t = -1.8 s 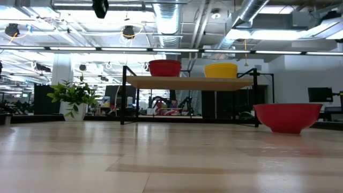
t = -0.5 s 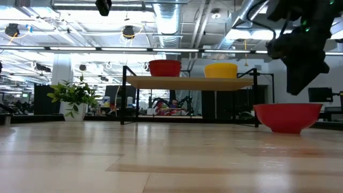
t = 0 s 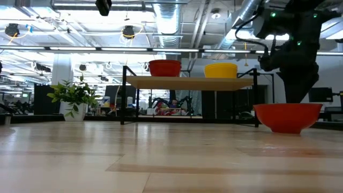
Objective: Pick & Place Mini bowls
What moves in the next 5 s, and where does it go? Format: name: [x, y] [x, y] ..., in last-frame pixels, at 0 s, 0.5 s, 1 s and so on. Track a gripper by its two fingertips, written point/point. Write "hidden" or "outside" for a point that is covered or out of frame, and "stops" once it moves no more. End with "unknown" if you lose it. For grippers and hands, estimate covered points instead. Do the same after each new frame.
red bowl: [288, 117] [288, 117] [282, 117] [277, 117] [272, 117] [247, 99] [223, 83] [196, 69] [170, 55] [170, 54] [166, 44]
robot's left gripper: outside outside outside outside outside outside [143, 2]/outside [133, 4]/[130, 2] [139, 24]/[133, 28] [144, 33]/[136, 37] [142, 28]/[133, 32]
robot's right gripper: [290, 106]/[294, 107] [290, 110]/[293, 111] [292, 110]/[294, 111] [294, 110]/[294, 110] [279, 105]/[279, 105] [253, 95]/[253, 95] [235, 79]/[235, 79] [198, 65]/[198, 65] [186, 59]/[186, 59] [186, 58]/[186, 58] [182, 51]/[182, 51]

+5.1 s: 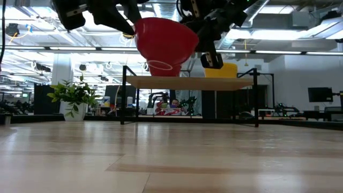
red bowl: [166, 42] [164, 44] [165, 38] [165, 36] [165, 35] [164, 32] [159, 22] [157, 12] [156, 18] [159, 37] [161, 48]
robot's left gripper: [142, 30]/[133, 34] [142, 42]/[133, 46] [136, 40]/[135, 40] [136, 41]/[135, 41] [136, 41]/[136, 41] [139, 42]/[138, 43] [144, 28]/[143, 28] [149, 6]/[149, 6] [148, 18]/[148, 18] [153, 34]/[153, 34] [152, 48]/[152, 48]
robot's right gripper: [181, 51]/[181, 51] [181, 47]/[181, 47] [178, 45]/[178, 45] [179, 45]/[179, 45] [178, 39]/[181, 48] [189, 20]/[192, 29] [218, 8]/[220, 17] [234, 4]/[236, 9] [244, 13]/[247, 19] [236, 36]/[240, 39] [227, 43]/[231, 46]

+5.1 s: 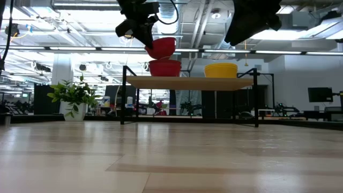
red bowl: [161, 48] [159, 54] [162, 54] [163, 56] [164, 57] [164, 59] [164, 60] stops
robot's left gripper: [152, 48]/[152, 48] [150, 53]/[150, 54] [153, 54]/[152, 54] [155, 58]/[155, 58] [155, 58]/[154, 58] [156, 58]/[155, 59] [157, 58]/[155, 58] [155, 62]/[153, 63] [155, 62]/[153, 64] [156, 61]/[154, 63] [158, 60]/[156, 61]

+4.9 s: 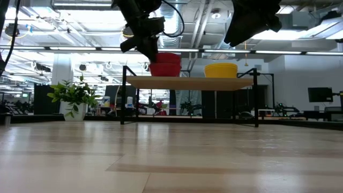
robot's left gripper: [157, 60]/[155, 62] [159, 59]/[157, 61] [158, 60]/[157, 61] [159, 58]/[155, 60] [158, 55]/[155, 57] [159, 54]/[156, 56] [157, 47]/[154, 49] [164, 30]/[163, 32] [171, 38]/[171, 41] [172, 39]/[173, 43] [172, 47]/[172, 50]

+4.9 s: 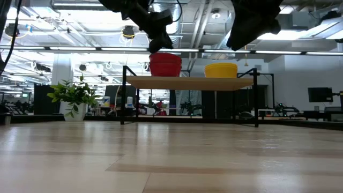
robot's left gripper: [172, 44]/[172, 48] [173, 45]/[173, 49] [174, 43]/[174, 46] [174, 36]/[174, 40] [169, 14]/[170, 17] outside outside outside [98, 9]/[93, 1] [90, 31]/[86, 23] [90, 28]/[86, 20]
robot's right gripper: [228, 48]/[232, 51] [228, 49]/[232, 52] [224, 47]/[228, 50] [218, 43]/[222, 45] [218, 18]/[222, 22] outside outside outside outside outside outside

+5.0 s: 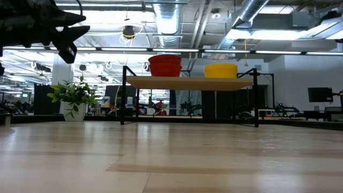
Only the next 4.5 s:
robot's right gripper: outside outside [308, 3]/[296, 13] [307, 4]/[296, 15] stops

